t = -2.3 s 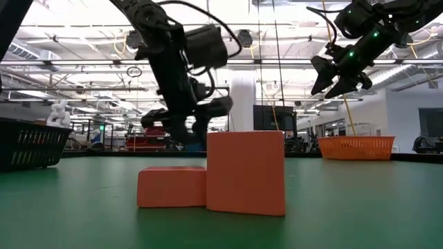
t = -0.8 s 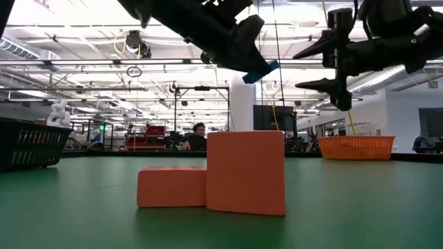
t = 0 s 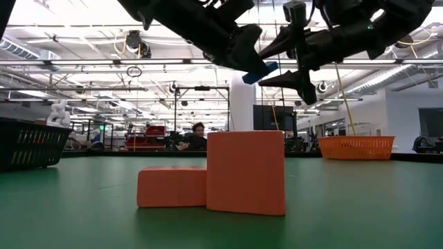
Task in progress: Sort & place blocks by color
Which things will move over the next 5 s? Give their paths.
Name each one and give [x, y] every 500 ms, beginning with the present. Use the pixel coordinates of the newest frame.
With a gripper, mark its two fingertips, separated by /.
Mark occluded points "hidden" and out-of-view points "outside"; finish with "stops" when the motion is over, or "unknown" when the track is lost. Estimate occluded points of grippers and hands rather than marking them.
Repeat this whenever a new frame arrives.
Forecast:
blue block: [260, 73] [259, 73] [283, 81] hidden hidden hidden hidden hidden hidden hidden hidden
robot's left gripper: [261, 71]/[267, 72] [259, 72]/[267, 73] [261, 68]/[272, 67] [255, 78]/[268, 75] [235, 104]/[249, 101] [226, 110]/[241, 108] [224, 106]/[239, 100] [212, 94]/[218, 83] [159, 93]/[143, 69] [173, 145]/[154, 142] [177, 155]/[156, 156]
robot's right gripper: [255, 58]/[261, 81] [258, 69]/[259, 72] [278, 74]/[279, 77] [324, 72]/[325, 75] [432, 11]/[435, 17] outside outside outside outside outside outside

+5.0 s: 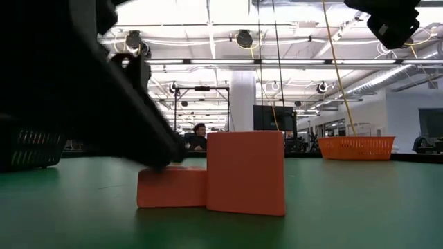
flat red block: [173, 187] [179, 187] [196, 67] hidden hidden hidden hidden hidden hidden hidden hidden
square red block: [246, 173] [246, 178] [246, 173] [246, 173] [246, 173] [246, 173] [246, 173] [246, 173] [246, 176] [267, 175] hidden
robot's left gripper: [177, 155]/[156, 156] [178, 184]/[170, 193] [187, 83]/[189, 69] outside outside outside outside outside outside outside outside
robot's right gripper: outside outside outside outside outside outside outside outside/[257, 35] [224, 42]/[213, 95] [223, 77]/[218, 106] outside

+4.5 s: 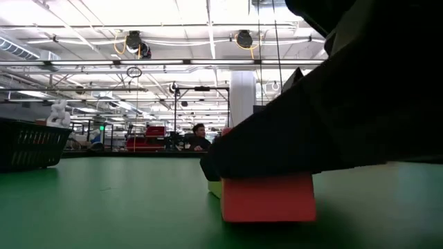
robot's right gripper: [223, 77]/[218, 106] outside outside outside outside outside outside outside outside/[227, 50] [236, 8]/[227, 66] [229, 46]/[220, 80]

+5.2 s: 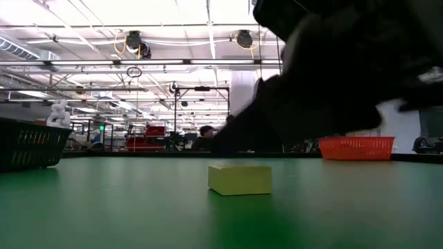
light green block: [239, 180] [240, 182] [236, 114] hidden hidden hidden hidden hidden [156, 12] [78, 29] [18, 52]
robot's left gripper: outside outside outside outside outside outside outside outside [195, 3]/outside [97, 41]/[101, 35] [32, 54]/[36, 53]
robot's right gripper: [214, 90]/[216, 113] [235, 135]/[229, 149] [242, 125]/[236, 139] outside outside outside outside outside outside [341, 2]/[323, 31] [346, 17]/[333, 46]

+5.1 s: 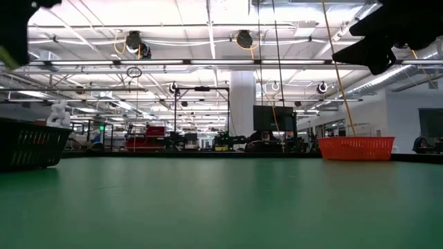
light green block: [8, 57] [1, 107] hidden hidden hidden hidden hidden hidden hidden hidden hidden
robot's left gripper: [23, 63]/[27, 62] outside outside [19, 98]/[13, 95] [35, 93]/[31, 88] [75, 82]/[72, 75] [151, 74]/[148, 69] [151, 95]/[152, 93] [128, 90]/[131, 85] [121, 78]/[123, 70] [119, 78]/[121, 71]
robot's right gripper: [348, 20]/[335, 49] [352, 30]/[337, 59] [356, 41]/[341, 68] [364, 60]/[346, 81] [369, 63]/[350, 82] stops

